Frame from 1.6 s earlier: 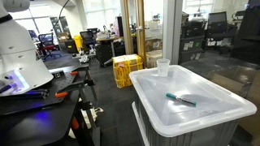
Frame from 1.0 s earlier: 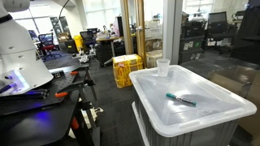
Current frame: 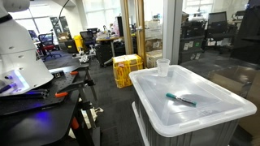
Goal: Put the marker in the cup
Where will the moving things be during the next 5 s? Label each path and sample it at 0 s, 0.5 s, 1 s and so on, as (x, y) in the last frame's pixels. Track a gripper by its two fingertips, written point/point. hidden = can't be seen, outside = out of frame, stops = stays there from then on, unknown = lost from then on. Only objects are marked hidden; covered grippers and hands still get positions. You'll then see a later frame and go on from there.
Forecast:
gripper: outside (178, 10)/(173, 10) (178, 39)/(174, 34) (179, 60)/(176, 52) (182, 79)/(179, 69) (180, 91)/(177, 79) (178, 90)/(176, 79) (179, 91)/(176, 79) (175, 94)/(174, 82) (175, 97)/(175, 84) (179, 99)/(179, 87)

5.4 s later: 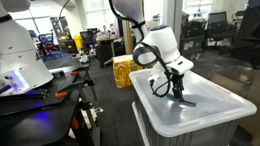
green marker: (181, 99) (182, 98) (182, 96) (184, 90) (187, 80) (188, 70) (186, 63) (179, 61) (177, 57) (175, 53) (173, 54)
gripper: (182, 101)/(182, 90) (183, 103)/(183, 96) (184, 100)/(184, 97) (187, 92)/(186, 90) (191, 82)/(190, 80) (194, 70)/(193, 69) (189, 62)/(188, 61) (181, 60)/(180, 59) (179, 54)/(178, 54) (178, 51)/(176, 50) (175, 53)/(174, 53)

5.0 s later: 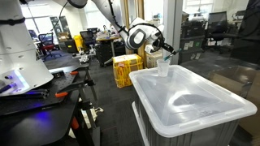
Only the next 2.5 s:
green marker: (173, 54) (169, 62) (165, 65) (163, 68) stops
gripper: (175, 53)/(174, 53) (173, 59)/(172, 59) (175, 58)/(170, 56) (178, 50)/(171, 48) (183, 42)/(176, 40) (183, 33)/(177, 32)

